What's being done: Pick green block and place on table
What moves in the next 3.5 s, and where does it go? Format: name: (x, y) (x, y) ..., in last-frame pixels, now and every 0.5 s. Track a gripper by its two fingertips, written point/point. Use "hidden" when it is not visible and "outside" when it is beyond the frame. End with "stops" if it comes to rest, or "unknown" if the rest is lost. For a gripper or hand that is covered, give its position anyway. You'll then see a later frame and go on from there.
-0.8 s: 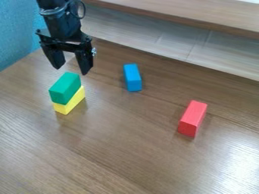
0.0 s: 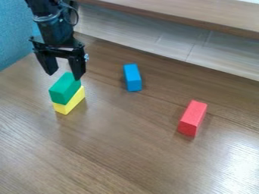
green block: (65, 88) (65, 88) (65, 88) (66, 87) (78, 85) (98, 98) (115, 123) (129, 143)
black robot gripper: (51, 75)/(77, 80) (48, 81)/(74, 86) (45, 88)/(71, 92) (52, 93)/(74, 97) (67, 92)/(87, 97) (87, 104)/(108, 111) (103, 128)/(125, 136) (116, 147)/(138, 156)

